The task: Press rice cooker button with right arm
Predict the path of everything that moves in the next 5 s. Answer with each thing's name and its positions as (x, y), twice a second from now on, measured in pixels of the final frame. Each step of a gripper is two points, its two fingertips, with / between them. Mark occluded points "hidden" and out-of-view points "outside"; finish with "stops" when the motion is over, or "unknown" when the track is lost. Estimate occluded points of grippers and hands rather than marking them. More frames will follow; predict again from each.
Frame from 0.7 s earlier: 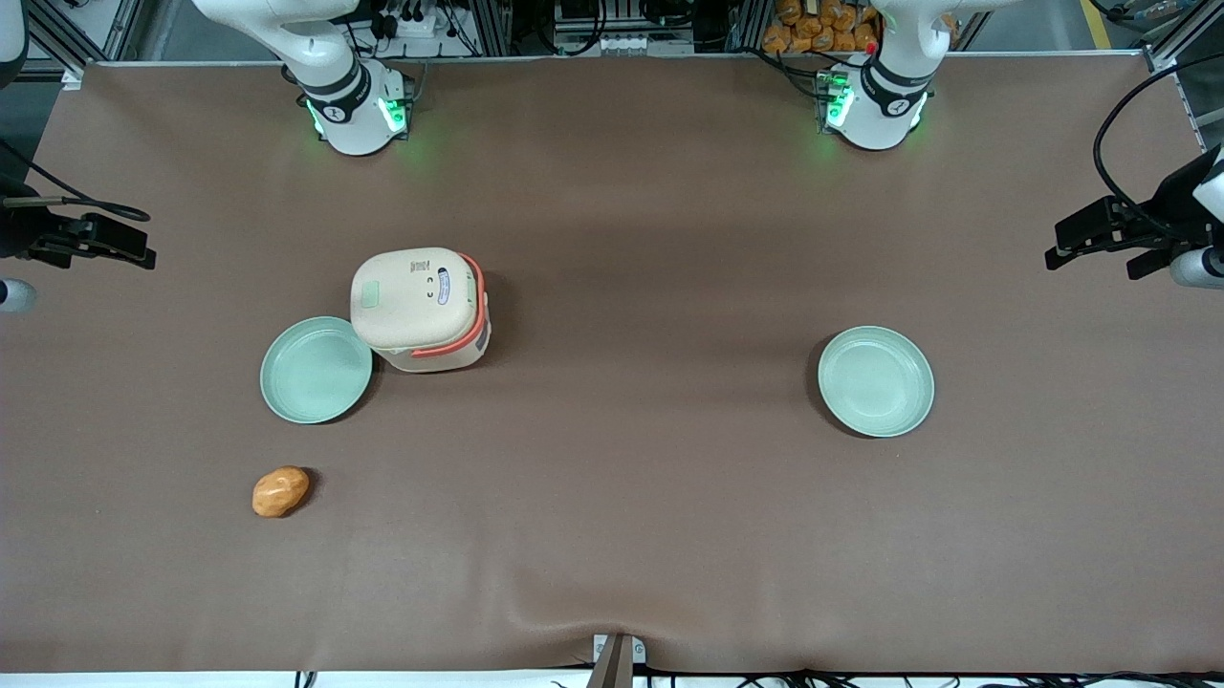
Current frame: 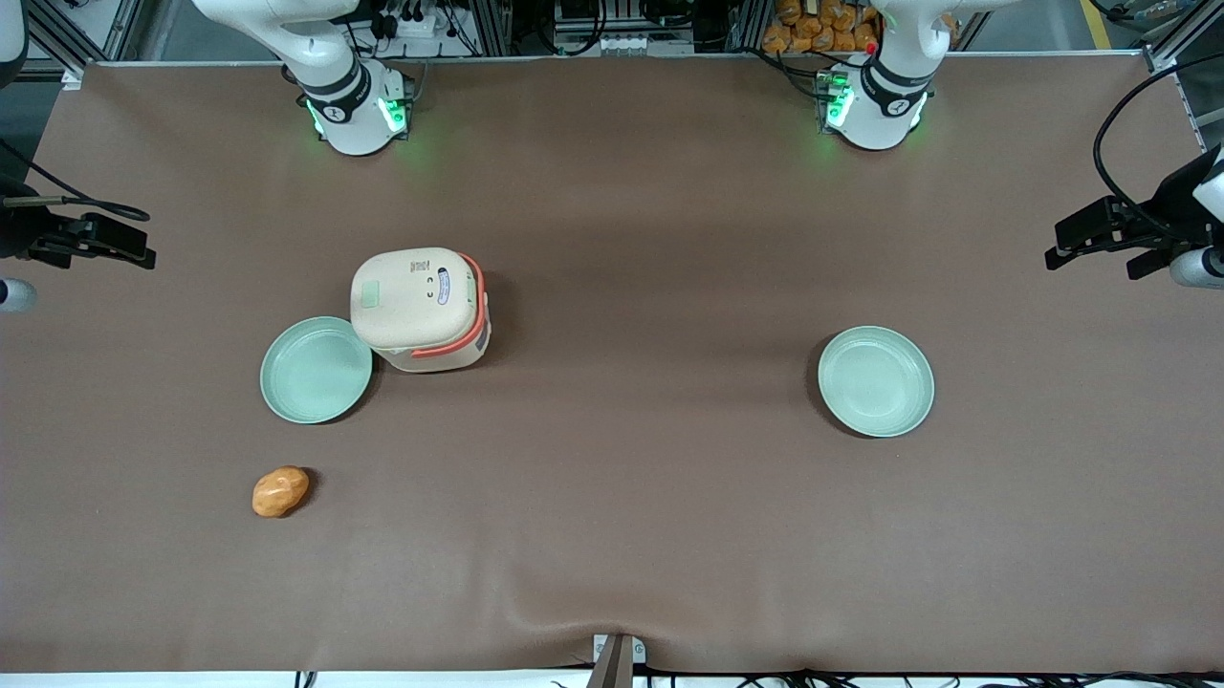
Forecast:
gripper: (77, 262)/(154, 262) (79, 263)/(159, 261) (140, 265)/(220, 254) (237, 257)/(283, 251) (306, 251)/(314, 250) (331, 273)/(336, 272) (350, 289)/(354, 288) (360, 293)/(364, 292) stops

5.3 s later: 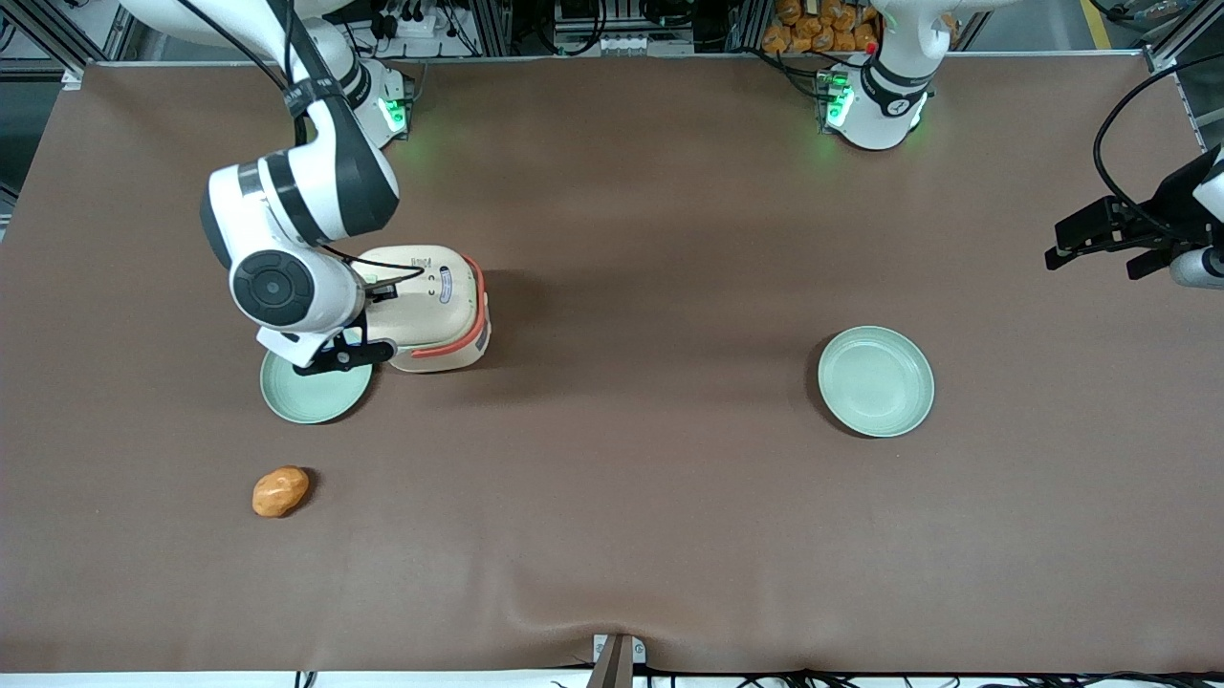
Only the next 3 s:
cream rice cooker lid: (411, 294) (424, 275) (442, 262) stops
gripper: (358, 299)/(367, 297) (345, 287)/(376, 280) (313, 282)/(384, 265) (220, 255)/(299, 245) (105, 254)/(179, 247) (96, 254)/(172, 248) (87, 253)/(164, 248)

